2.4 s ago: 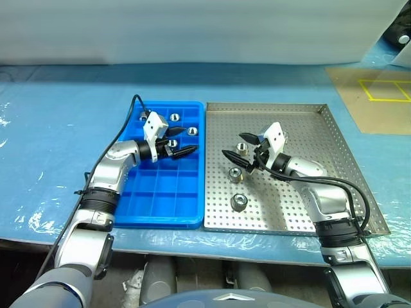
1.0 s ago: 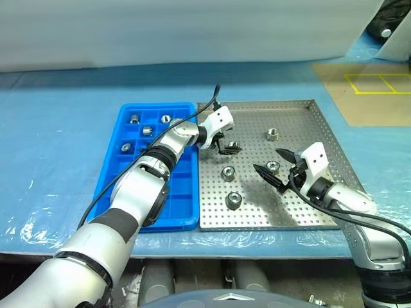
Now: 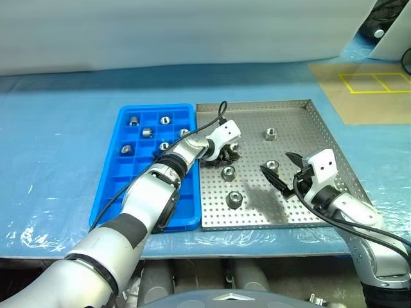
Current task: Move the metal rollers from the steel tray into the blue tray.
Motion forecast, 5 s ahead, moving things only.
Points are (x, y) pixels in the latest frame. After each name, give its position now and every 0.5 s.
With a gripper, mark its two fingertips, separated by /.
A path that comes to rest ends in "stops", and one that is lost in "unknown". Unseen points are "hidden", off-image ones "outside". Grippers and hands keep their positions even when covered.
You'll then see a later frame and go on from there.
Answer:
metal roller: (234, 148) (228, 144) (192, 142) (154, 153) (132, 163) hidden hidden hidden hidden hidden hidden
metal roller: (229, 173) (224, 173) (231, 174) (242, 176) (247, 178) (242, 176) (237, 175) (236, 175) (229, 174) (226, 173) (224, 173)
metal roller: (234, 200) (230, 200) (236, 201) (245, 204) (250, 205) (246, 204) (241, 203) (241, 202) (234, 201) (231, 200) (230, 200)
metal roller: (272, 167) (266, 165) hidden hidden hidden hidden hidden (280, 170) (272, 167) (268, 166) (266, 165)
metal roller: (271, 134) (264, 131) (274, 134) (289, 140) (297, 143) (289, 140) (282, 138) (280, 136) (270, 134) (266, 132) (264, 132)
dark metal roller: hidden hidden hidden hidden (350, 209) (344, 203) (339, 198) (337, 196) (329, 189) (325, 186) (323, 184)
left gripper: (240, 157)/(236, 141) (234, 150)/(231, 140) (198, 150)/(196, 137) (161, 160)/(157, 147) (146, 170)/(141, 157) (177, 170)/(174, 155) (209, 171)/(206, 152) (228, 176)/(229, 155) (223, 162)/(226, 141) (229, 176)/(238, 154) (228, 186)/(237, 166)
right gripper: (260, 166)/(285, 153) (256, 163)/(280, 150) (235, 156)/(254, 141) (216, 155)/(231, 137) (209, 159)/(221, 139) (227, 169)/(242, 150) (244, 179)/(263, 161) (255, 188)/(278, 171) (253, 189)/(276, 173) (249, 190)/(271, 174) (249, 194)/(272, 179)

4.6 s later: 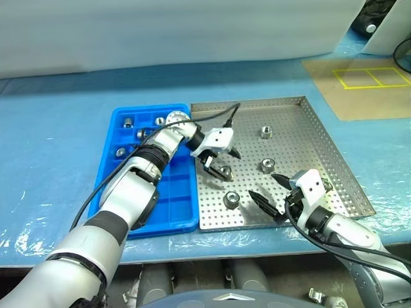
metal roller: hidden hidden hidden hidden hidden (139, 176) (138, 176) (139, 176) hidden hidden (113, 192)
metal roller: (225, 173) (224, 173) (221, 174) (226, 145) (199, 140) (165, 153) (161, 158) (162, 161) (157, 160) hidden (139, 169)
metal roller: (231, 200) (230, 200) (229, 199) (229, 199) (237, 201) (250, 205) (249, 204) (248, 204) (241, 202) (232, 200) (228, 200)
metal roller: (268, 166) (266, 165) (265, 164) (265, 164) (275, 169) (293, 178) hidden hidden (281, 171) (270, 166) (265, 164)
metal roller: (266, 132) (264, 132) (263, 131) (263, 131) hidden hidden (295, 141) (293, 140) (282, 136) (268, 132) (263, 132)
left gripper: (231, 180)/(241, 158) (227, 188)/(236, 168) (225, 185)/(231, 172) (231, 157)/(237, 143) (206, 149)/(209, 135) (175, 158)/(173, 146) (173, 159)/(171, 145) (196, 152)/(193, 130) (228, 180)/(235, 158) (229, 205)/(242, 185) (228, 214)/(241, 198)
right gripper: (248, 190)/(270, 175) (249, 195)/(273, 180) (249, 192)/(273, 177) (246, 181)/(269, 165) (227, 170)/(242, 149) (201, 166)/(205, 139) (206, 171)/(211, 144) (218, 172)/(226, 146) (255, 177)/(273, 156) (261, 196)/(284, 177) (263, 198)/(286, 179)

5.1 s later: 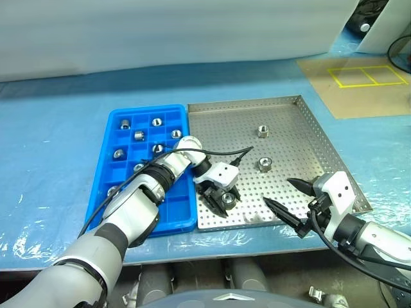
metal roller: (113, 192) (112, 193) (117, 190) (128, 184) hidden hidden hidden (139, 178) hidden hidden hidden
metal roller: (139, 169) (138, 169) (143, 167) (154, 163) (162, 159) (163, 159) (163, 159) (163, 158) hidden hidden (150, 163)
metal roller: (228, 200) (231, 192) (213, 171) (179, 148) (156, 178) (150, 196) (153, 202) (152, 205) (144, 210) stops
metal roller: (265, 164) (263, 163) (269, 166) (281, 173) hidden hidden hidden hidden (275, 168) stops
metal roller: (263, 132) (261, 131) hidden hidden (293, 141) (294, 142) (293, 141) (290, 140) (276, 135) stops
dark metal roller: (320, 183) hidden hidden (334, 198) hidden hidden hidden hidden hidden hidden (331, 192)
left gripper: (227, 216)/(240, 200) (234, 203)/(243, 190) (216, 179)/(224, 166) (183, 156)/(188, 141) (163, 187)/(167, 171) (153, 204)/(157, 185) (167, 190)/(170, 166) (205, 158)/(206, 136) (232, 163)/(234, 141) (227, 167)/(229, 145) (218, 169)/(221, 147)
right gripper: (263, 197)/(286, 179) (260, 196)/(284, 178) (247, 182)/(266, 162) (225, 162)/(237, 138) (212, 167)/(219, 142) (211, 171)/(217, 145) (219, 173)/(226, 148) (237, 173)/(249, 151) (262, 171)/(282, 156) (265, 173)/(282, 161) (265, 171)/(278, 163)

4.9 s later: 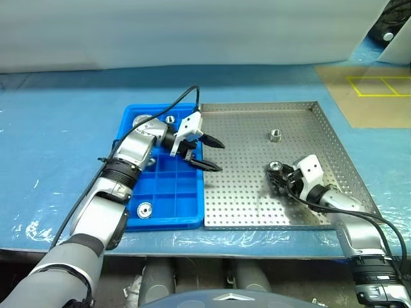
metal roller: hidden (127, 184) (135, 180) (139, 178) (138, 178) (134, 180) hidden (128, 183) (125, 184) (131, 181) (140, 175)
metal roller: (150, 162) (151, 162) (160, 160) (165, 158) (163, 159) (157, 160) (149, 162) (153, 161) (150, 162) (156, 160) (166, 157)
metal roller: (145, 210) (145, 210) (152, 206) (155, 204) (154, 204) (149, 207) (142, 210) (146, 208) (144, 210) (148, 208) (155, 203)
metal roller: (275, 168) (256, 162) (212, 153) (198, 157) (199, 162) (193, 163) (186, 163) (189, 161) (188, 163) (191, 164) hidden
metal roller: (275, 135) (278, 136) (290, 140) (296, 142) (295, 142) hidden (274, 134) (275, 135) (259, 128) (211, 136) (179, 169)
dark metal roller: (331, 192) hidden (345, 204) (350, 208) (349, 207) hidden hidden hidden hidden (342, 201) (352, 211)
left gripper: (222, 169)/(225, 148) (201, 169)/(203, 147) (178, 171)/(177, 149) (175, 171)/(171, 149) (188, 167)/(185, 144) (220, 162)/(219, 140) (224, 166)/(224, 143) (214, 168)/(214, 146) (197, 164)/(198, 142) (174, 172)/(172, 149) (153, 192)/(151, 167)
right gripper: (267, 172)/(280, 164) (248, 166)/(260, 157) (206, 161)/(211, 147) (193, 163)/(198, 148) (205, 153)/(213, 138) (247, 132)/(260, 123) (266, 131)/(280, 128) (261, 132)/(275, 129) (245, 127)/(257, 121) (198, 142)/(201, 129) (165, 179)/(164, 163)

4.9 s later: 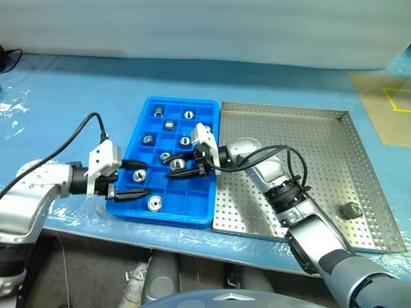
metal roller: (139, 176) (144, 174) hidden hidden hidden hidden hidden hidden (125, 184) (134, 179) (143, 174)
metal roller: (165, 157) (169, 156) (160, 158) (152, 160) hidden hidden hidden hidden (151, 162) (160, 159) (168, 157)
metal roller: (155, 203) (158, 201) (151, 204) (144, 207) (138, 211) (138, 212) (141, 212) (140, 212) (142, 211) (151, 205) (158, 201)
metal roller: hidden hidden hidden (186, 162) hidden hidden hidden (184, 164) (187, 163) (197, 162) (204, 162)
metal roller: (178, 166) (181, 180) (173, 180) (166, 180) (160, 182) (160, 183) (162, 182) (162, 182) (164, 182) (173, 179) (180, 176)
dark metal roller: (351, 210) (355, 214) hidden hidden (320, 188) (322, 190) (327, 192) (324, 188) (268, 168) (216, 175) (201, 192)
left gripper: (152, 191)/(150, 166) (158, 196)/(153, 171) (182, 188)/(181, 164) (207, 181)/(209, 157) (223, 184)/(228, 160) (221, 190)/(226, 167) (219, 191)/(223, 168) (214, 188)/(218, 166) (193, 183)/(196, 160) (171, 199)/(171, 172) (164, 210)/(163, 182)
right gripper: (164, 176)/(163, 162) (169, 188)/(166, 169) (211, 179)/(215, 162) (252, 169)/(265, 155) (297, 170)/(317, 160) (311, 179)/(333, 172) (313, 189)/(331, 182) (310, 187)/(326, 181) (255, 171)/(263, 162) (206, 183)/(205, 172) (194, 203)/(188, 188)

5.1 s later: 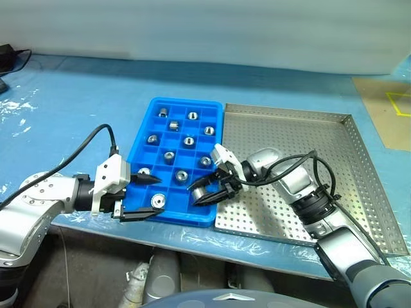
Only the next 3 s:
metal roller: (144, 174) (144, 174) (130, 181) stops
metal roller: (169, 157) (169, 157) hidden hidden (154, 159) stops
metal roller: (158, 201) (158, 201) (146, 207) stops
metal roller: (205, 162) (205, 161) (192, 162) stops
metal roller: (181, 176) (182, 178) (169, 179) stops
dark metal roller: (199, 193) (198, 205) (189, 203) stops
left gripper: (164, 210)/(162, 181) (176, 196)/(177, 169) (207, 169)/(204, 147) (206, 160)/(202, 140) (200, 153)/(195, 133) (201, 149)/(195, 129) (201, 144)/(196, 124)
right gripper: (193, 204)/(187, 189) (204, 182)/(203, 162) (249, 153)/(261, 141) (247, 150)/(263, 140) (242, 147)/(256, 137) (245, 143)/(259, 133) (248, 140)/(263, 131)

